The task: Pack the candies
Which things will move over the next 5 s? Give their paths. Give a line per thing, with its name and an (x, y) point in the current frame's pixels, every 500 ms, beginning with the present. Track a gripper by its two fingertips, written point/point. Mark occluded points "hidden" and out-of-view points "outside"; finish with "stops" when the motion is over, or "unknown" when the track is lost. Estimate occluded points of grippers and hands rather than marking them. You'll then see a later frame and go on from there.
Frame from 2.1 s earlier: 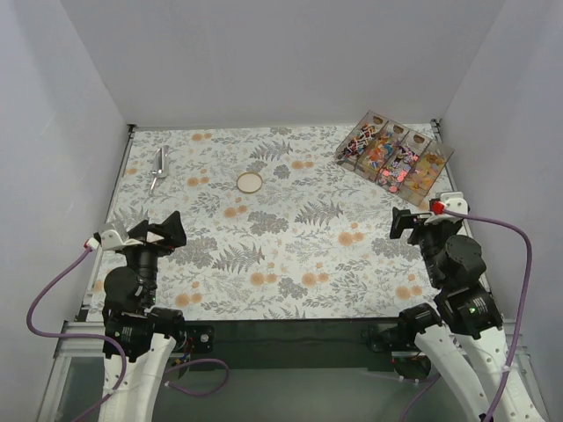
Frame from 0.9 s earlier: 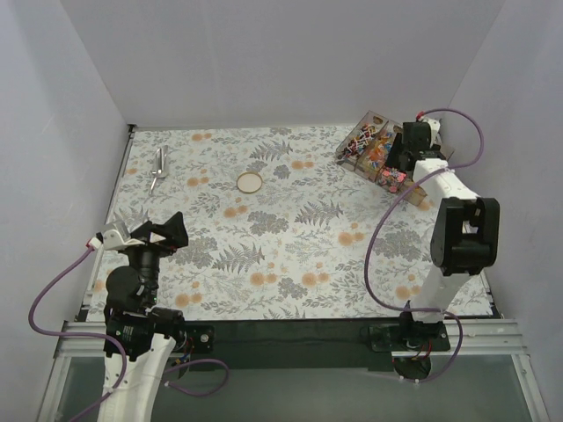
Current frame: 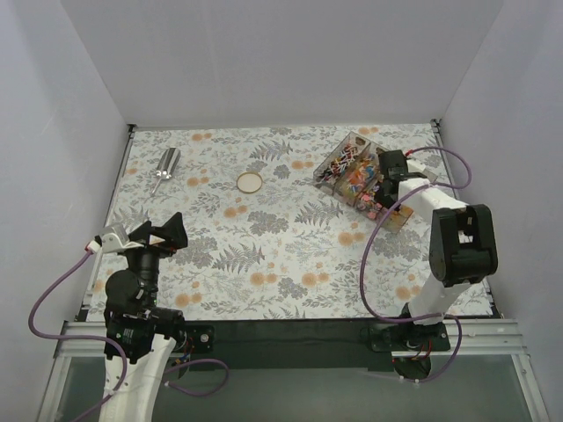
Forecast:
clear four-compartment candy box: (374, 180) (341, 201) (323, 208) (312, 206) (306, 194) stops
small clear jar: (435, 242) hidden hidden hidden hidden hidden (435, 242) (435, 242) (418, 234) (367, 233) (333, 257)
scoopful of orange candies: (406, 204) (372, 229) (351, 239) (333, 238) (321, 224) stops
robot's left gripper: (149, 220)/(178, 211) (149, 220)/(178, 212) (149, 220)/(179, 212) (149, 220)/(179, 211) (149, 220)/(179, 211) (147, 221)/(176, 212) (149, 221)/(178, 213) (150, 221)/(179, 213) (153, 220)/(183, 214) (163, 217)/(192, 211) (167, 218)/(197, 211)
robot's right gripper: (385, 205)/(385, 205) (352, 239)/(353, 240) (322, 247)/(332, 251) (296, 231)/(307, 234) (284, 212)/(299, 213) (360, 175)/(387, 180) (442, 225)/(459, 241) (440, 249)/(447, 257) (436, 240)/(436, 240) (367, 239)/(367, 239) (346, 253)/(346, 253)

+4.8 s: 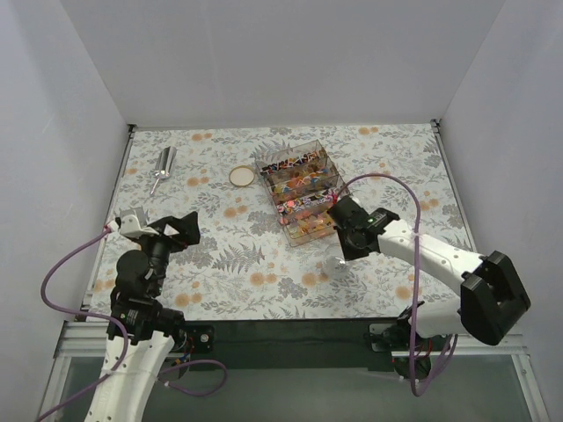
metal scoop: (163, 167) (163, 167) (163, 167) (163, 167) (163, 167) (163, 167) (163, 167) (170, 166) (227, 192) (281, 221) (288, 231)
robot's left gripper: (165, 217)/(195, 211) (168, 219)/(197, 211) (167, 222)/(196, 211) (162, 201)/(189, 187) (144, 193)/(166, 184) (152, 190)/(167, 186) (159, 185)/(166, 184) (169, 192)/(172, 191) (238, 193)/(241, 194) (267, 240)/(269, 242) (271, 247)/(273, 249)
robot's right gripper: (353, 255)/(353, 255) (344, 249)/(344, 249) (331, 243)/(349, 238) (331, 234)/(353, 226) (328, 240)/(347, 230) (328, 242)/(347, 231) (326, 244)/(345, 233) (326, 245)/(345, 235) (319, 217)/(337, 207) (313, 205)/(326, 202) (309, 212)/(318, 212)

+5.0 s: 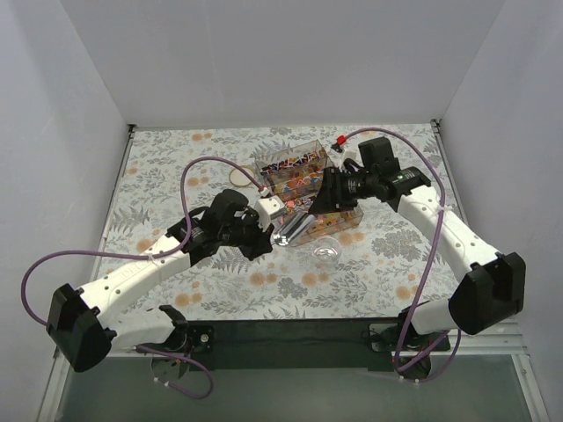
clear four-compartment candy box: (308, 193) (308, 193) (308, 193) (308, 193) (308, 193) (308, 193) (307, 193) (301, 194) (295, 196) stops
metal scoop: (288, 231) (289, 234) (289, 234) (292, 225) (296, 219) (297, 219) (297, 218) (294, 221) (293, 224) (295, 223) (298, 225)
robot's left gripper: (271, 247)/(273, 250) (271, 245)/(272, 247) (272, 242)/(274, 245) (276, 231)/(278, 233) (279, 223)/(281, 225) (277, 222)/(278, 225) (276, 220)/(278, 222) (276, 225)/(277, 228) (269, 225)/(271, 227) (273, 226)/(275, 229) (281, 227)/(283, 230)
robot's right gripper: (309, 210)/(318, 210) (312, 228)/(312, 228) (314, 224)/(316, 224) (345, 191)/(359, 191) (351, 191)/(364, 190) (352, 208)/(358, 207) (353, 211)/(353, 211) (347, 212)/(347, 212) (341, 214)/(341, 214) stops

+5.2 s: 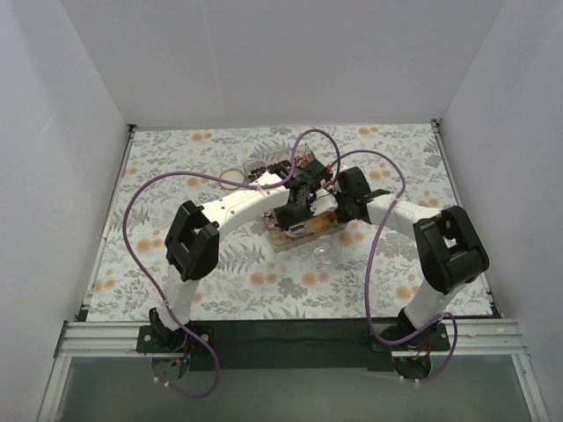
metal scoop: (299, 226) (299, 227) (301, 226) (304, 225) (307, 225) (313, 224) (313, 224) (312, 224) (308, 225) (304, 227) (300, 229)
robot's left gripper: (282, 228)/(284, 231) (284, 234)/(285, 237) (286, 234)/(287, 237) (290, 231)/(292, 234) (295, 227)/(297, 230) (305, 228)/(306, 230) (305, 228)/(306, 230) (303, 228)/(304, 231) (300, 228)/(301, 230) (295, 226)/(297, 229) (290, 232)/(291, 235)
robot's right gripper: (339, 216)/(339, 216) (339, 216)/(339, 216) (339, 215)/(339, 215) (339, 214)/(339, 214) (339, 214)/(339, 214) (335, 215)/(335, 215) (334, 216)/(336, 215) (331, 216)/(338, 214) (332, 213)/(344, 209) (340, 208)/(355, 204) (349, 218)/(365, 212)

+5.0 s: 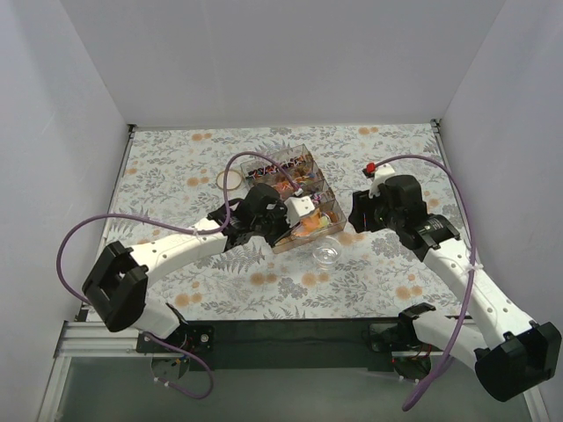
metal scoop: (300, 229) (301, 236) (295, 256) (301, 252) (307, 251) (311, 253) (313, 254) hidden hidden hidden hidden
scoopful of orange candies: (309, 225) (310, 232) (304, 254) (309, 251) (315, 251) (318, 254) (320, 255) hidden hidden hidden hidden
robot's left gripper: (290, 232)/(291, 235) (285, 240)/(286, 243) (281, 258)/(281, 261) (284, 254)/(285, 257) (288, 250)/(289, 253) (289, 250)/(290, 253) (291, 251)/(292, 254) (290, 251)/(291, 254) (290, 250)/(291, 254) (286, 250)/(286, 253) (290, 247)/(291, 250)
robot's right gripper: (349, 218)/(365, 212) (354, 223)/(370, 218) (354, 226)/(370, 221) (358, 227)/(374, 221) (359, 227)/(376, 222) (360, 229)/(377, 223) (360, 229)/(378, 223) (360, 230)/(378, 224) (360, 230)/(378, 224) (357, 232)/(376, 226) (336, 240)/(350, 232)

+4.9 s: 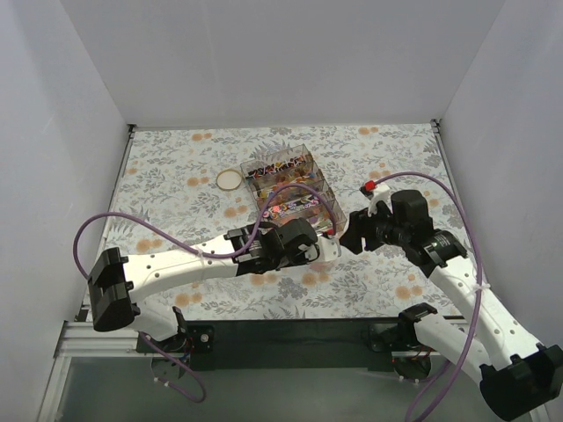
robot's left gripper: (289, 246)/(289, 250) (296, 246)/(297, 250) (291, 248)/(292, 251) (281, 233)/(282, 236) (271, 216)/(271, 220) (272, 220)/(272, 223) (275, 225)/(274, 228) (279, 227)/(278, 230) (290, 228)/(288, 231) (297, 227)/(296, 229) (299, 233)/(298, 236)
robot's right gripper: (339, 240)/(353, 232) (329, 244)/(341, 238) (327, 242)/(333, 239) (327, 233)/(338, 228) (344, 226)/(361, 221) (349, 229)/(365, 224) (347, 224)/(364, 220) (348, 223)/(364, 220) (348, 224)/(365, 221) (349, 224)/(365, 222) (356, 223)/(371, 224)

